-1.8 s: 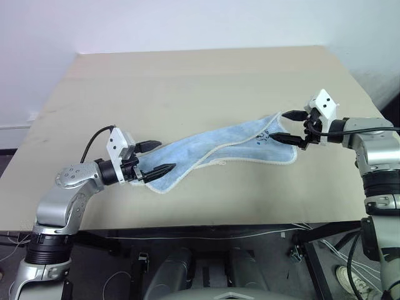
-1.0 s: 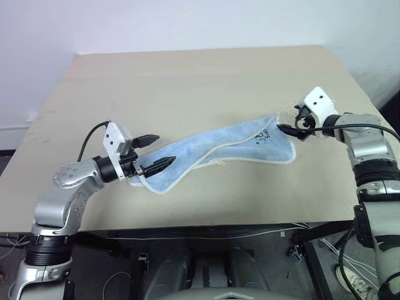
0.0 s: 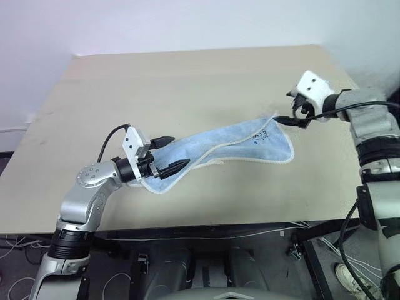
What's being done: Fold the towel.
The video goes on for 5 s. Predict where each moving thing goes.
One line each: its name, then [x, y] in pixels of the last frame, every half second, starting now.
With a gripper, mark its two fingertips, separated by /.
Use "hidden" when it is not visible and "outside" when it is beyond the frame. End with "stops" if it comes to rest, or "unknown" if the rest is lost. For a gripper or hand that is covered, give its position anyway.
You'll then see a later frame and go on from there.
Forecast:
light blue towel: [214, 149] [214, 149] [214, 149] [214, 149] [214, 149] [217, 150] [223, 155] [229, 159] stops
right gripper: [286, 94]/[273, 118] [273, 107]/[263, 122] [277, 112]/[271, 124] [279, 129]/[280, 134] [277, 147]/[281, 149] [280, 159]/[282, 162] [294, 166]/[291, 173] [307, 173]/[299, 185] [313, 146]/[301, 159] [302, 134]/[291, 146] [303, 135]/[293, 148]

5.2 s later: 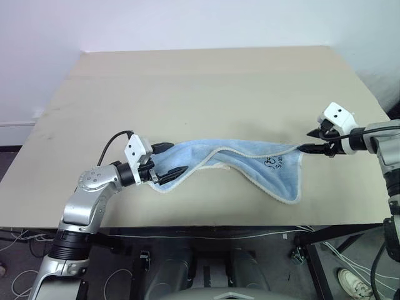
light blue towel: [230, 160] [230, 160] [230, 159] [230, 154] [224, 134] [221, 123] [216, 120] [215, 119] [216, 119] [212, 120] [193, 106]
left gripper: [174, 144]/[188, 167] [174, 144]/[189, 167] [174, 144]/[188, 167] [174, 143]/[189, 166] [162, 154]/[177, 176] [165, 157]/[180, 180] [174, 160]/[186, 184] [175, 159]/[185, 180] [172, 150]/[177, 161] [162, 126]/[165, 128] [119, 56]/[122, 59]
right gripper: [306, 134]/[297, 148] [299, 137]/[291, 148] [293, 136]/[290, 141] [295, 114]/[293, 117] [296, 66]/[294, 69] [289, 35]/[286, 38] [274, 24]/[271, 27] [267, 22]/[265, 25] [267, 27]/[265, 30] [268, 32]/[266, 36] [280, 37]/[277, 40]

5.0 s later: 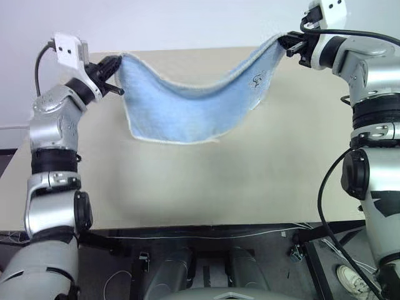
light blue towel: [193, 106] [206, 67] [216, 90] [214, 123] [212, 157] [210, 157] [207, 155] [205, 153] stops
left gripper: [119, 56]/[122, 59] [116, 36]/[118, 39] [121, 59]/[123, 62] [113, 113]/[115, 116] [105, 166]/[107, 169] [111, 160]/[113, 163] [118, 147]/[121, 150] [121, 139]/[124, 142] [121, 133]/[124, 136] [119, 134]/[128, 140] [114, 111]/[127, 124]
right gripper: [280, 37]/[277, 40] [311, 35]/[309, 37] [316, 69]/[313, 72] [319, 118]/[316, 122] [322, 166]/[319, 172] [307, 152]/[304, 158] [289, 134]/[286, 140] [285, 131]/[281, 136] [281, 126]/[277, 134] [284, 121]/[274, 142] [292, 137]/[288, 137]

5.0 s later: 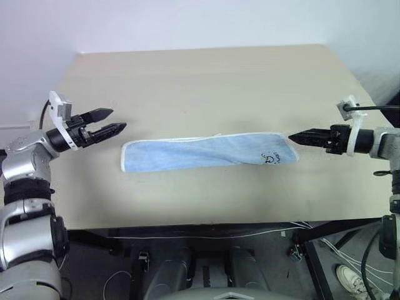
light blue towel: [207, 152] [207, 152] [207, 152] [208, 152] [208, 152] [227, 153] [236, 154] [219, 154] [212, 156] stops
left gripper: [114, 111]/[127, 124] [166, 139]/[177, 163] [182, 140]/[194, 162] [182, 139]/[194, 161] [182, 137]/[195, 161] [182, 141]/[194, 164] [184, 142]/[194, 165] [182, 144]/[193, 167] [179, 148]/[191, 172] [181, 129]/[195, 152] [218, 120]/[223, 127]
right gripper: [292, 137]/[288, 137] [304, 160]/[298, 147] [290, 161]/[283, 147] [288, 160]/[278, 142] [290, 156]/[286, 149] [315, 156]/[312, 153] [317, 138]/[315, 134] [258, 148]/[256, 146] [239, 158]/[237, 156] [254, 131]/[244, 139] [255, 128]/[251, 131]

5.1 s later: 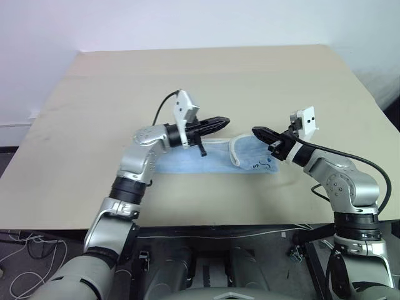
light blue towel: [212, 156] [212, 156] [211, 157] [211, 157] [211, 157] [211, 157] [212, 158] [214, 158] [214, 158] [203, 157] [192, 156]
left gripper: [227, 119]/[230, 121] [249, 149]/[252, 151] [240, 168]/[243, 171] [225, 115]/[234, 128] [158, 133]/[169, 140] [153, 157]/[152, 160] [154, 160]/[150, 168] [166, 153]/[154, 172] [161, 162]/[158, 166] [141, 155]/[139, 159] [129, 143]/[127, 145]
right gripper: [254, 128]/[252, 130] [262, 138]/[260, 140] [248, 152]/[245, 154] [254, 123]/[251, 126] [245, 116]/[236, 130] [238, 116]/[227, 135] [238, 118]/[227, 137] [244, 118]/[231, 136] [247, 119]/[233, 137] [255, 118]/[240, 136] [263, 117]/[248, 134]

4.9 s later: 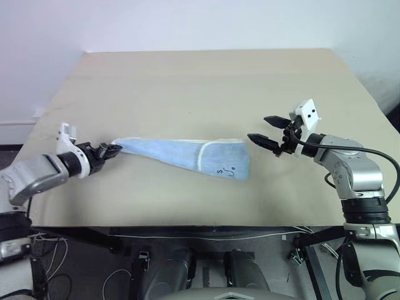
light blue towel: [191, 157] [198, 152] [206, 148] [210, 152] [212, 154] [212, 154] [215, 154] [212, 155] [210, 157] stops
left gripper: [123, 147]/[120, 150] [156, 125]/[153, 127] [207, 139]/[205, 141] [221, 151]/[218, 153] [231, 160]/[229, 162] [234, 142]/[229, 146] [191, 131]/[194, 134] [192, 144]/[195, 147] [193, 157]/[196, 159] [189, 156]/[191, 158] [178, 137]/[181, 140]
right gripper: [263, 118]/[248, 135] [265, 114]/[248, 131] [274, 114]/[255, 129] [279, 115]/[258, 129] [281, 116]/[260, 130] [280, 114]/[259, 128] [242, 119]/[238, 124] [233, 129]/[229, 133] [224, 139]/[221, 142] [222, 136]/[218, 139] [237, 124]/[234, 126]

